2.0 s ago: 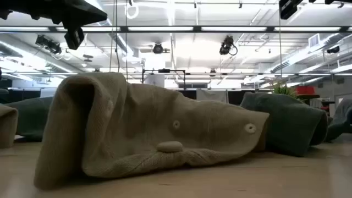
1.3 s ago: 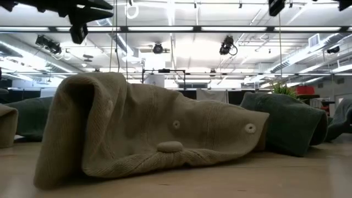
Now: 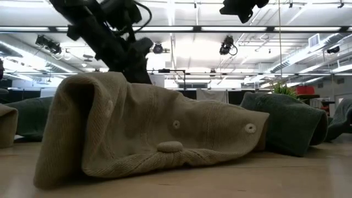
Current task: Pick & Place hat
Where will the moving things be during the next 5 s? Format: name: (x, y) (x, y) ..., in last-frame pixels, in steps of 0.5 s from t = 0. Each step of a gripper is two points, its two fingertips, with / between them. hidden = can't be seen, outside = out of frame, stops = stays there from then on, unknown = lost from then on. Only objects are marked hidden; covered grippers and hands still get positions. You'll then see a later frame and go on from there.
beige baseball cap: hidden hidden (176, 79) (136, 55) (111, 55) hidden hidden hidden hidden hidden hidden
robot's left gripper: (149, 100)/(155, 96) (149, 112)/(152, 111) (166, 69)/(166, 69) (128, 34)/(128, 34) (102, 54)/(102, 54) (107, 85)/(107, 85) (95, 98)/(99, 98) (119, 74)/(126, 74) (111, 30)/(117, 26) (47, 9)/outside outside

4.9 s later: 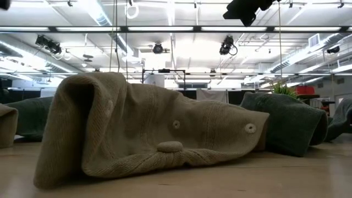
beige baseball cap: (5, 126) (5, 126) (8, 126) (12, 121) (45, 59) (101, 30) (117, 41) (107, 58) (107, 71) (110, 84) hidden
robot's left gripper: outside outside outside outside outside (101, 24)/(102, 24) (122, 23)/(122, 23) (108, 46)/(108, 46) (113, 61)/(113, 61) (111, 78)/(111, 78) (108, 87)/(108, 87)

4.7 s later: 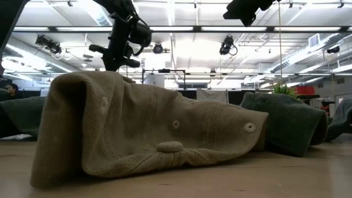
beige baseball cap: (111, 89) hidden hidden hidden hidden hidden hidden hidden hidden hidden (98, 100)
beige baseball cap: (140, 130) (140, 130) (140, 130) (140, 130) (140, 130) (140, 130) (139, 130) (138, 131) (138, 121) (143, 69) (131, 45)
robot's left gripper: (110, 78)/(110, 78) (106, 96)/(106, 96) (107, 109)/(110, 110) (118, 79)/(124, 81) (122, 37)/(128, 35) (126, 32)/(130, 24) (153, 36)/(157, 19) (157, 92)/(159, 84) (159, 107)/(160, 106) (179, 44)/(179, 44) (127, 36)/(127, 36)
robot's right gripper: (227, 9)/(224, 17) (227, 9)/(224, 17) (227, 9)/(224, 17) (224, 4)/(221, 12) outside outside outside/(244, 1) stops

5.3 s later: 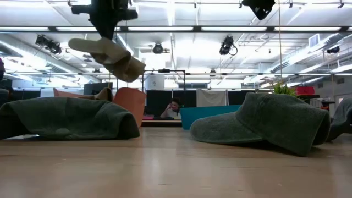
beige baseball cap: (110, 58) (100, 86) (98, 98) (94, 102) (92, 101) (91, 100) stops
robot's left gripper: (108, 44)/(109, 44) (104, 77)/(105, 77) (103, 100)/(104, 101) (112, 102)/(119, 103) (114, 77)/(118, 77) (109, 88)/(109, 88) (110, 111)/(110, 111) (119, 81)/(119, 81) (113, 56)/(115, 53) (113, 51)/(116, 44) (114, 51)/(117, 44)
robot's right gripper: outside/(243, 3) outside/(243, 3) outside/(243, 3) outside/(243, 3) outside/(243, 4) outside/(243, 4) outside/(243, 4) outside outside (283, 6)/(270, 18) (269, 81)/(255, 84)

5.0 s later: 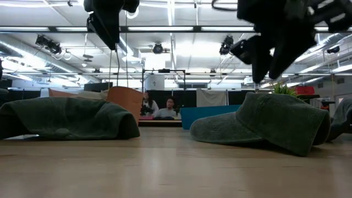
dark green baseball cap: (265, 124) (262, 124) (258, 89) (244, 68) (228, 91) (236, 104) (238, 107) hidden hidden hidden hidden
robot's left gripper: (114, 51)/(117, 44) (114, 51)/(117, 44) (114, 51)/(117, 44) (114, 51)/(118, 44) (115, 51)/(119, 44) (115, 51)/(119, 44) (114, 51)/(119, 44) (111, 54)/(116, 46) (92, 83)/(93, 82) (87, 99)/(85, 101) (88, 110)/(88, 112)
robot's right gripper: (269, 81)/(255, 84) (257, 112)/(241, 109) (256, 94)/(254, 94) (231, 50)/(231, 50) (224, 79)/(224, 79) (224, 102)/(224, 102) (224, 106)/(222, 103) (222, 98)/(219, 92) (211, 30)/(211, 34) (218, 13)/(216, 20) (220, 8)/(217, 16)

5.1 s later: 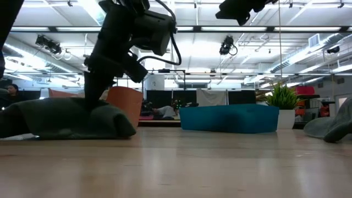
dark green baseball cap: (64, 119) (143, 84) (197, 59) (213, 56) (213, 60) (216, 54) (216, 58) (218, 53) (230, 65) (242, 79) (239, 91)
robot's left gripper: (88, 110)/(88, 110) (133, 81)/(134, 81) (173, 62)/(173, 62) (192, 57)/(192, 57) (194, 56)/(195, 55) (199, 51)/(200, 50) (196, 53)/(196, 53) (204, 50)/(205, 49) (196, 56)/(205, 50) (200, 45)/(210, 36) (200, 45)/(210, 36)
robot's right gripper: (220, 8)/(217, 16) (220, 7)/(217, 17) (225, 6)/(220, 15) (213, 30)/(210, 37) (206, 50)/(204, 50) (204, 48)/(202, 45) (206, 49)/(203, 47) (211, 57)/(210, 56) (228, 64)/(228, 63) (234, 73)/(234, 73) (229, 89)/(229, 89)

